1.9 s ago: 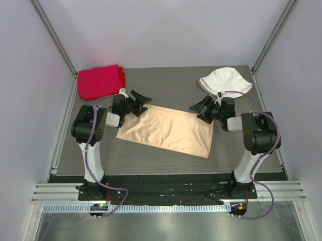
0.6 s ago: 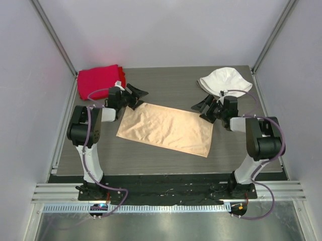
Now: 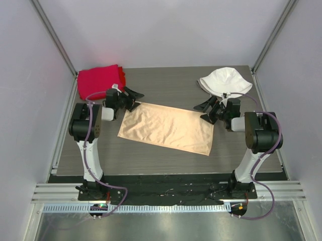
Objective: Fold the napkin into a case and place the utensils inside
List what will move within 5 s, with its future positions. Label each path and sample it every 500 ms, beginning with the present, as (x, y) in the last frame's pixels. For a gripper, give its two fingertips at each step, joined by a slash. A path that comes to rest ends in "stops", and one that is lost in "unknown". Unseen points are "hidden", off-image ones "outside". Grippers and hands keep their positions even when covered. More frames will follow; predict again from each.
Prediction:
robot's left gripper: (139, 103)/(143, 95) (131, 100)/(135, 92) (126, 92)/(132, 83) (155, 101)/(160, 93) (156, 104)/(159, 96) (151, 105)/(154, 97) (151, 102)/(156, 95) (164, 101)/(167, 94) (161, 104)/(165, 97) (142, 99)/(144, 91) (131, 95)/(136, 88)
robot's right gripper: (195, 108)/(201, 116) (196, 108)/(202, 116) (196, 107)/(204, 116) (175, 98)/(184, 104) (168, 103)/(176, 110) (178, 99)/(185, 106) (187, 98)/(195, 105) (172, 100)/(181, 107) (173, 105)/(181, 112) (176, 105)/(184, 112) (180, 105)/(188, 111)

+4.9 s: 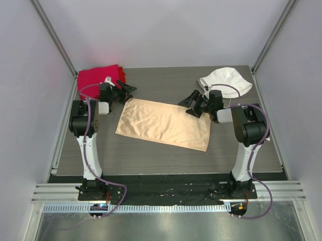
peach satin napkin: (165, 124) (167, 124) (169, 124) (169, 124) (169, 124) (171, 124) (176, 124) (179, 124) (170, 122) (163, 121) (162, 121)
robot's left gripper: (132, 96)/(136, 89) (129, 96)/(136, 88) (149, 116)/(159, 113) (147, 122)/(158, 121) (148, 125)/(160, 124) (146, 125)/(159, 125) (164, 123)/(172, 121) (190, 122)/(197, 120) (160, 115)/(167, 111) (139, 134)/(145, 130) (139, 137)/(144, 134)
robot's right gripper: (180, 104)/(187, 111) (181, 104)/(191, 110) (188, 103)/(201, 107) (212, 125)/(223, 129) (210, 132)/(217, 134) (213, 131)/(213, 131) (225, 128)/(225, 128) (217, 115)/(217, 115) (191, 105)/(191, 105) (164, 106)/(164, 106) (153, 110)/(153, 110)

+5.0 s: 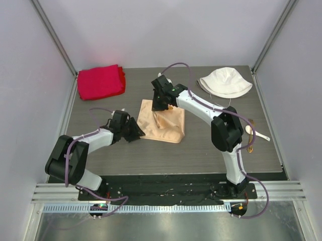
peach satin napkin: (162, 122) (161, 121) (160, 120) (159, 121) (162, 126) (165, 130) stops
robot's left gripper: (139, 137)/(144, 134) (134, 133)/(139, 129) (128, 128)/(134, 124) (148, 114)/(151, 112) (152, 123)/(153, 123) (164, 141)/(166, 140) (149, 126)/(157, 123) (145, 136)/(149, 134) (143, 145)/(146, 144) (151, 121)/(157, 117) (155, 114)/(158, 110)
robot's right gripper: (153, 110)/(153, 110) (143, 111)/(143, 111) (137, 112)/(144, 114) (166, 120)/(171, 120) (175, 135)/(176, 135) (182, 114)/(183, 114) (177, 121)/(187, 121) (182, 140)/(184, 140) (183, 148)/(184, 149) (173, 123)/(183, 126) (171, 105)/(180, 111)

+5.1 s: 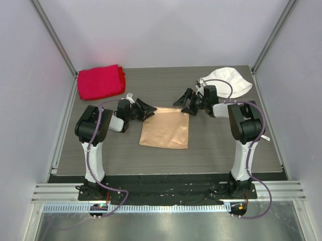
robot's left gripper: (154, 113)/(156, 109) (152, 111)/(155, 106) (154, 104)/(157, 97) (151, 107)/(154, 99) (146, 101)/(152, 94) (145, 126)/(148, 118) (143, 130)/(147, 123) (142, 132)/(146, 126) (140, 141)/(144, 135) (139, 131)/(148, 128) (168, 125)/(177, 127)
robot's right gripper: (174, 105)/(182, 111) (182, 100)/(189, 106) (161, 97)/(170, 101) (161, 99)/(169, 105) (179, 92)/(187, 99) (143, 97)/(151, 102) (135, 108)/(143, 114) (133, 109)/(140, 115) (131, 107)/(138, 113) (143, 100)/(154, 106) (190, 115)/(204, 122)

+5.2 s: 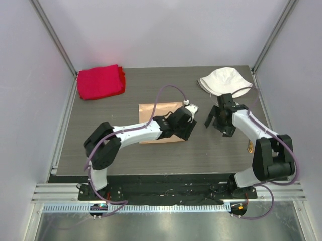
robot's left gripper: (182, 130)/(189, 135) (185, 134)/(190, 138) (185, 137)/(187, 138) (167, 116)/(168, 116) (152, 111)/(153, 112) (146, 111)/(147, 111) (146, 106)/(146, 106) (143, 106)/(143, 106) stops
robot's right gripper: (207, 127)/(223, 135) (211, 134)/(226, 142) (208, 134)/(223, 142) (189, 128)/(194, 130) (172, 130)/(173, 130) (172, 131)/(173, 131) (172, 131)/(173, 131) (171, 131)/(173, 131) (169, 127)/(173, 129) (162, 103)/(171, 107) (160, 103)/(169, 108)

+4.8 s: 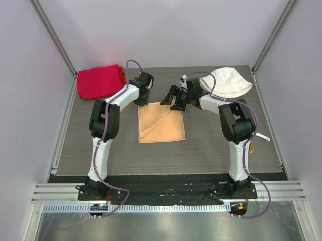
robot's left gripper: (141, 106)/(141, 106) (141, 106)/(141, 106) (142, 106)/(142, 106) (142, 105)/(142, 106) (142, 105)/(142, 105) (136, 102)/(143, 102) (156, 119)/(156, 119) (152, 127)/(155, 126) (145, 138)/(148, 136) (141, 128)/(146, 125) (137, 124)/(141, 121)
robot's right gripper: (161, 105)/(170, 109) (159, 101)/(167, 106) (169, 94)/(176, 100) (164, 93)/(173, 98) (155, 105)/(160, 110) (155, 105)/(160, 109) (155, 105)/(160, 109) (155, 105)/(160, 109) (156, 106)/(161, 110) (156, 106)/(161, 110) (158, 106)/(165, 110)

